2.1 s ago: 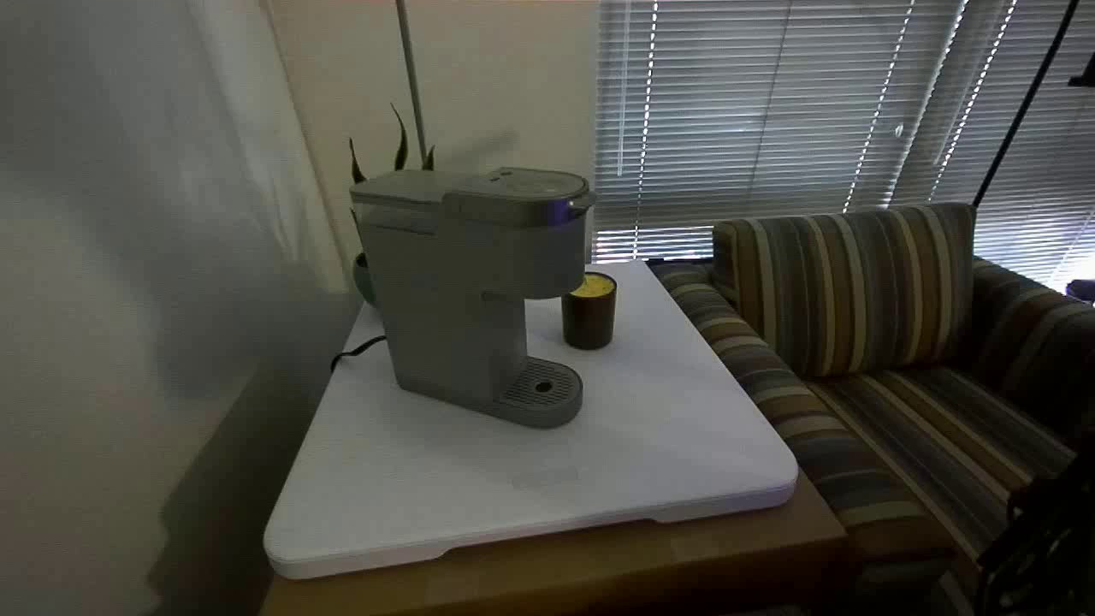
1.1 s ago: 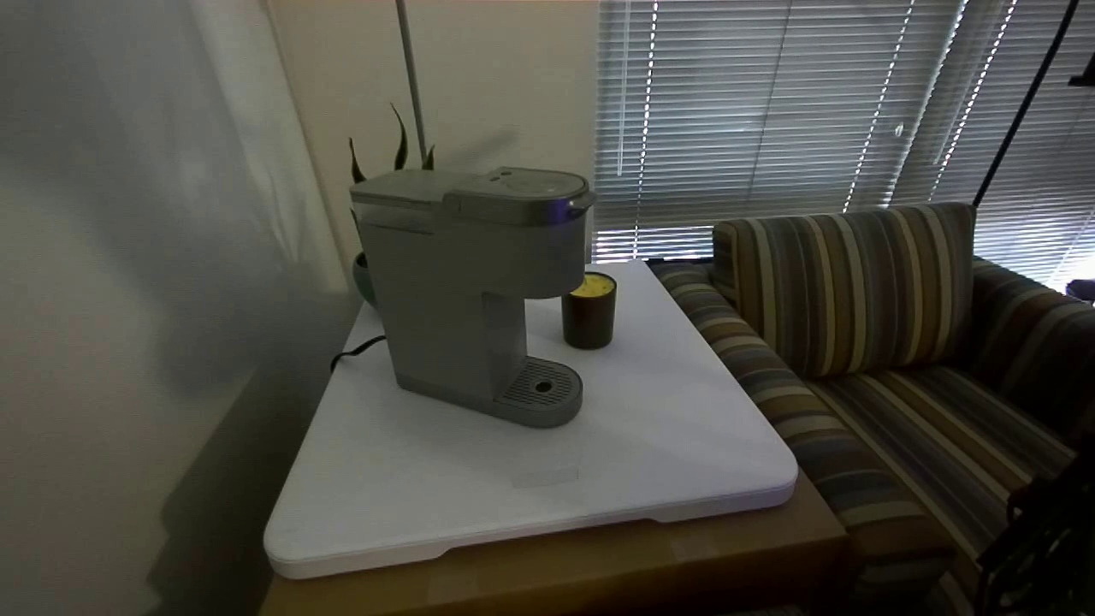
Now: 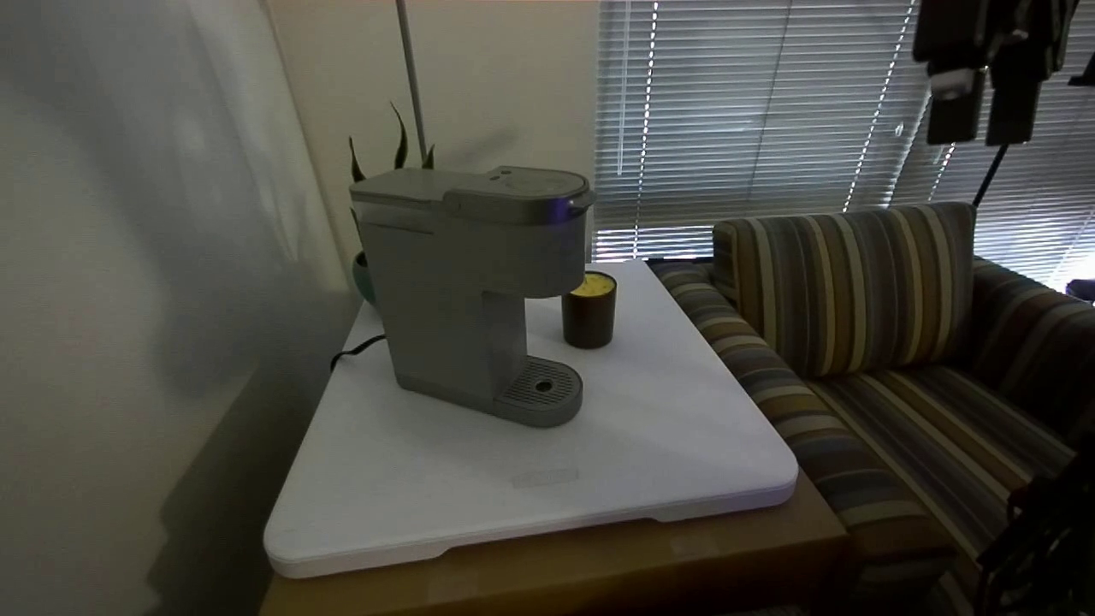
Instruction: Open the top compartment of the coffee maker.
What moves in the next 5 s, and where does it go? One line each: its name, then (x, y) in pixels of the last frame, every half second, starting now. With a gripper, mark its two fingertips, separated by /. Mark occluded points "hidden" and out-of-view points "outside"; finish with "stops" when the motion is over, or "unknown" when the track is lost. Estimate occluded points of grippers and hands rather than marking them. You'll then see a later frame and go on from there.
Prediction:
gripper: (996, 143)/(951, 144) (898, 161)/(828, 146) (809, 203)/(734, 174) (800, 202)/(722, 174) (725, 205)/(648, 172) (696, 226)/(623, 189) (667, 227)/(633, 210) (637, 212)/(637, 211) (617, 212)/(616, 212) (606, 219)/(605, 219) (602, 210)/(601, 210)

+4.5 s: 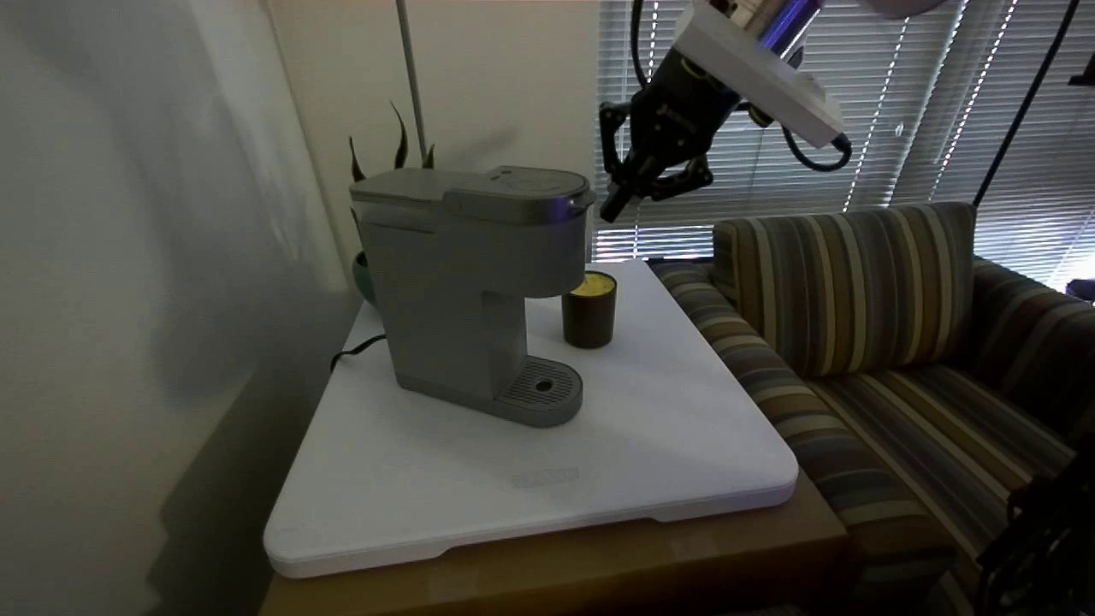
gripper: (607, 219)/(606, 219) (602, 211)/(602, 211) (601, 203)/(601, 203) (601, 198)/(600, 197) (591, 180)/(591, 179) (582, 165)/(582, 164) (594, 141)/(594, 141) (607, 94)/(606, 93) (621, 129)/(620, 129) (617, 165)/(616, 165) (596, 166)/(595, 166)

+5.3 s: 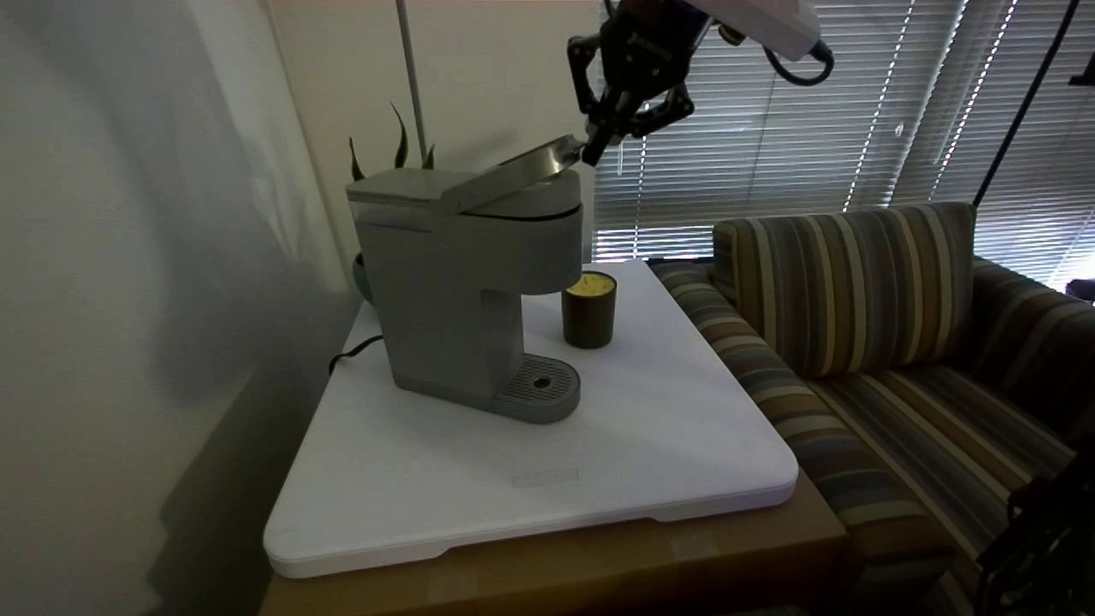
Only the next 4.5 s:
gray coffee maker lid: (518, 180) (515, 174) (512, 168) (508, 161) stops
gripper: (586, 161)/(585, 160) (581, 155)/(581, 155) (572, 137)/(572, 137) (560, 114)/(560, 114) (546, 90)/(545, 90) (517, 70)/(516, 69) (511, 68)/(510, 68) (526, 58)/(525, 57) (586, 15)/(585, 15) (629, 7)/outside

